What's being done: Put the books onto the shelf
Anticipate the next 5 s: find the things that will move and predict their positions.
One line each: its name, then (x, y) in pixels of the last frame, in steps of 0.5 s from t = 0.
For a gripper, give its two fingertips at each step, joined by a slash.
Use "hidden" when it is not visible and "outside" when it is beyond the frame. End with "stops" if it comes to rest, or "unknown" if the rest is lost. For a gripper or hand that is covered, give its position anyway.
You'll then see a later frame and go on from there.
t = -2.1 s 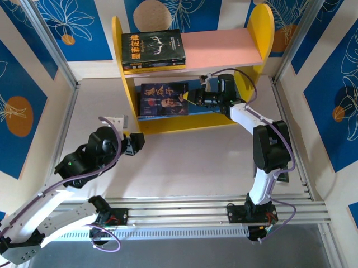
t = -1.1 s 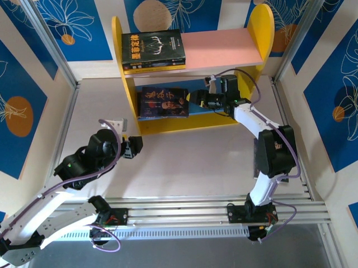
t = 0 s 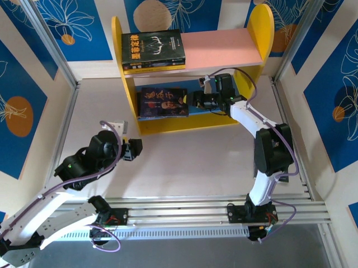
robot's right gripper: (184, 100)/(188, 102) (180, 100)/(185, 102) (178, 99)/(182, 101) (177, 98)/(182, 99) (177, 97)/(182, 99) (178, 99)/(183, 100) (182, 105)/(188, 106) (182, 110)/(186, 110) (181, 111)/(184, 111) (181, 110)/(184, 110) (180, 108)/(183, 109)

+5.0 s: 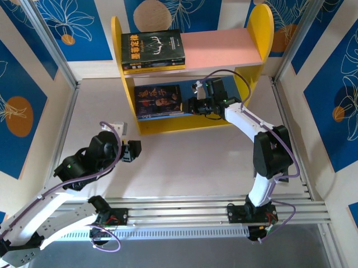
robot's right gripper: (180, 108)/(183, 109) (180, 108)/(183, 108) (180, 108)/(183, 109) (180, 108)/(183, 109) (180, 108)/(183, 109) (180, 109)/(183, 109) (179, 109)/(184, 109) (192, 106)/(198, 107) (221, 134)/(228, 136) (252, 139)/(261, 148) (252, 142)/(261, 152)

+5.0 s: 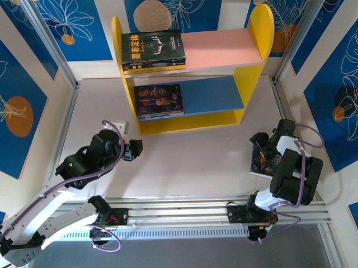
dark purple book: (268, 157) (261, 151) (252, 150) (249, 151) (248, 151) (245, 150) (234, 150) (215, 152) (190, 155) (187, 156) (187, 156)
robot's left gripper: (125, 139)/(139, 141) (126, 139)/(140, 141) (126, 139)/(140, 140) (127, 140)/(141, 142) (126, 140)/(140, 142) (126, 140)/(140, 142) (126, 140)/(140, 142) (127, 140)/(141, 142) (127, 141)/(141, 143) (133, 147)/(146, 149) (139, 157)/(151, 157)
robot's right gripper: (252, 142)/(261, 152) (243, 138)/(252, 147) (232, 139)/(242, 147) (227, 144)/(238, 151) (238, 146)/(248, 154) (231, 146)/(242, 153) (219, 147)/(231, 152) (202, 153)/(214, 155) (174, 159)/(186, 159) (181, 150)/(194, 151) (200, 149)/(212, 151)

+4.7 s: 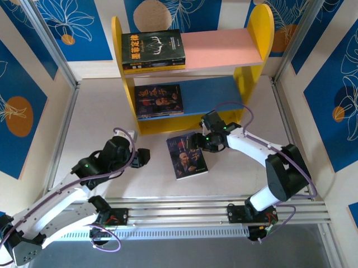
dark purple book: (187, 156) (187, 156) (187, 156) (186, 156) (178, 156) (173, 155) (169, 155) (166, 155) stops
robot's left gripper: (135, 150)/(147, 151) (142, 159)/(154, 159) (150, 161)/(160, 160) (154, 163)/(164, 161) (155, 164)/(165, 162) (154, 165)/(164, 164) (154, 166)/(164, 165) (154, 166)/(164, 165) (157, 164)/(160, 163) (155, 164)/(162, 163) (151, 161)/(162, 160)
robot's right gripper: (190, 146)/(202, 148) (202, 149)/(214, 152) (198, 152)/(209, 153) (193, 156)/(204, 157) (183, 160)/(194, 160) (184, 161)/(192, 162) (180, 160)/(183, 161) (177, 160)/(180, 160) stops

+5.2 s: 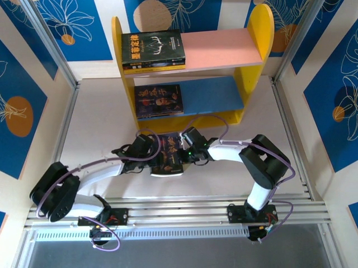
dark purple book: (165, 155) (164, 155) (166, 154) (167, 154) (170, 151) (176, 144) (177, 126) (177, 112) (179, 105) (184, 100) (182, 99)
robot's left gripper: (150, 160)/(161, 159) (150, 160)/(157, 159) (154, 157)/(157, 156) (155, 154)/(157, 154) (156, 153)/(158, 153) (162, 148)/(164, 148) (165, 128)/(167, 128) (160, 112)/(162, 111) (167, 109)/(169, 108) (176, 108)/(177, 107) (177, 105)/(178, 104)
robot's right gripper: (175, 160)/(179, 160) (174, 161)/(179, 160) (176, 163)/(181, 162) (179, 162)/(188, 160) (191, 155)/(201, 155) (198, 143)/(207, 145) (206, 138)/(215, 141) (212, 130)/(218, 135) (206, 128)/(212, 135) (197, 124)/(202, 134) (193, 120)/(195, 132)

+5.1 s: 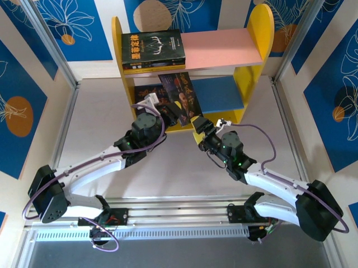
dark purple book: (181, 99) (187, 102) (186, 104) (194, 102) (193, 100) (184, 98) (177, 96) (170, 94) (163, 97) stops
robot's left gripper: (177, 104)/(178, 103) (180, 111)/(181, 111) (177, 113)/(179, 112) (168, 115)/(173, 112) (150, 118)/(157, 117) (142, 128)/(149, 129) (134, 129)/(142, 130) (131, 129)/(140, 129) (129, 128)/(138, 129) (126, 128)/(135, 129) (126, 129)/(135, 130)
robot's right gripper: (192, 119)/(194, 131) (192, 115)/(192, 125) (194, 116)/(194, 119) (204, 113)/(205, 115) (206, 103)/(208, 103) (199, 104)/(200, 105) (192, 99)/(192, 99) (185, 96)/(186, 96) (177, 98)/(178, 98) (176, 98)/(177, 98) (178, 97)/(183, 98)

